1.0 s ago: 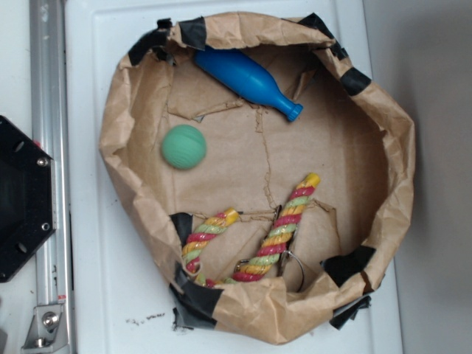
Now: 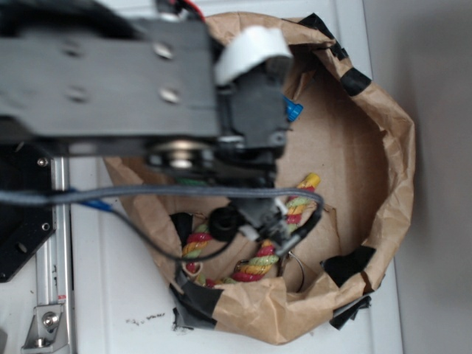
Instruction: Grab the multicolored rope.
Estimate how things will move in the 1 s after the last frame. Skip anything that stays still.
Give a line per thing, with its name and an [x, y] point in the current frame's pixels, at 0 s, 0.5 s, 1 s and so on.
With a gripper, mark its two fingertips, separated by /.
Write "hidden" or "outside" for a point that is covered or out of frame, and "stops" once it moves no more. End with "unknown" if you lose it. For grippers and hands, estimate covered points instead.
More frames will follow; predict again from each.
black robot gripper: [221, 125]/[221, 173] [274, 159]/[274, 204] [296, 177]/[296, 220]

